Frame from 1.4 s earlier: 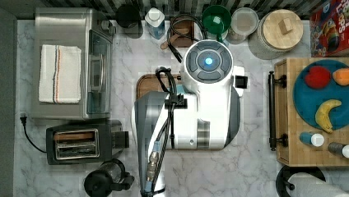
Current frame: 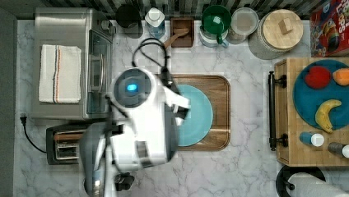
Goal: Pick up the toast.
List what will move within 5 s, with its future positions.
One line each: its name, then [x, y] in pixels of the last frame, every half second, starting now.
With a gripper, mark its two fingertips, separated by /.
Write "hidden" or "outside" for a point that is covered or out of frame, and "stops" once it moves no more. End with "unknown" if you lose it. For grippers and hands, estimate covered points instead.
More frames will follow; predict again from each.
gripper: [164, 112]/[162, 107] [123, 122]/[119, 110] [96, 141]/[89, 114] [73, 143]/[71, 115] [70, 134]/[72, 106] [69, 137]/[73, 109] [66, 137]/[69, 110] [71, 147]/[76, 121] [73, 142]/[75, 132] [76, 135]/[77, 130] [73, 134]/[73, 128]

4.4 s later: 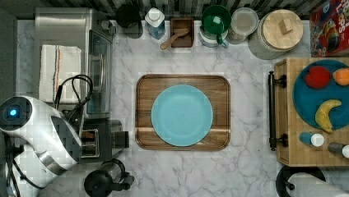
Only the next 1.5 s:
slice of toast: [74, 136] hidden [95, 115] hidden
gripper: [75, 136]/[76, 130] [73, 135]/[74, 130] [80, 125]/[78, 119] [137, 103]/[136, 97]

